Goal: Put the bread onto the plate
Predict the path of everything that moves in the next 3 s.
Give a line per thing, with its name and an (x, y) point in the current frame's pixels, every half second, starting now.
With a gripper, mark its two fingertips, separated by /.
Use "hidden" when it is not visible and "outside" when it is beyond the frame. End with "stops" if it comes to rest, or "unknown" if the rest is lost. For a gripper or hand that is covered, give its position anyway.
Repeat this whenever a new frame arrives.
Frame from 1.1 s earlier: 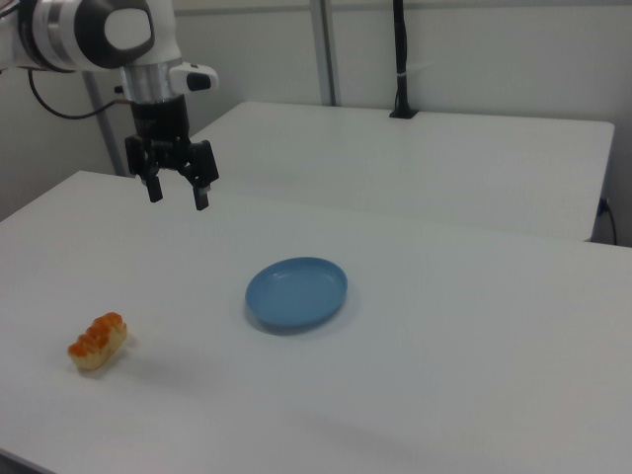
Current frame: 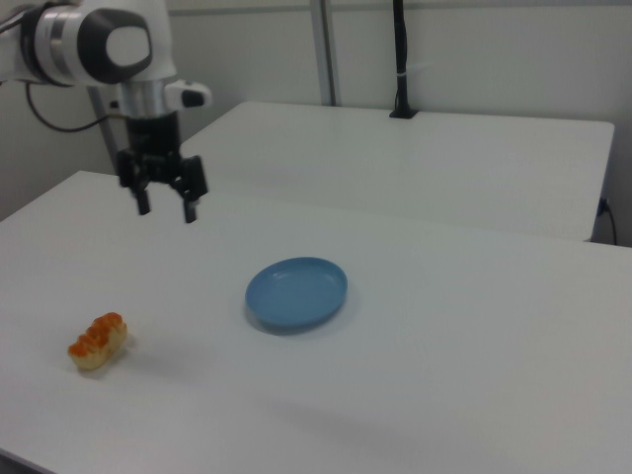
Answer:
orange-topped bread: (98, 342) (98, 342) (97, 342) (126, 324) (205, 274) (255, 260) (280, 276)
gripper: (191, 222)/(149, 215) (120, 268)/(79, 265) (104, 332)/(64, 330) (102, 346)/(84, 346) (186, 268)/(171, 267) (275, 278)/(260, 277) (304, 286)/(271, 282)

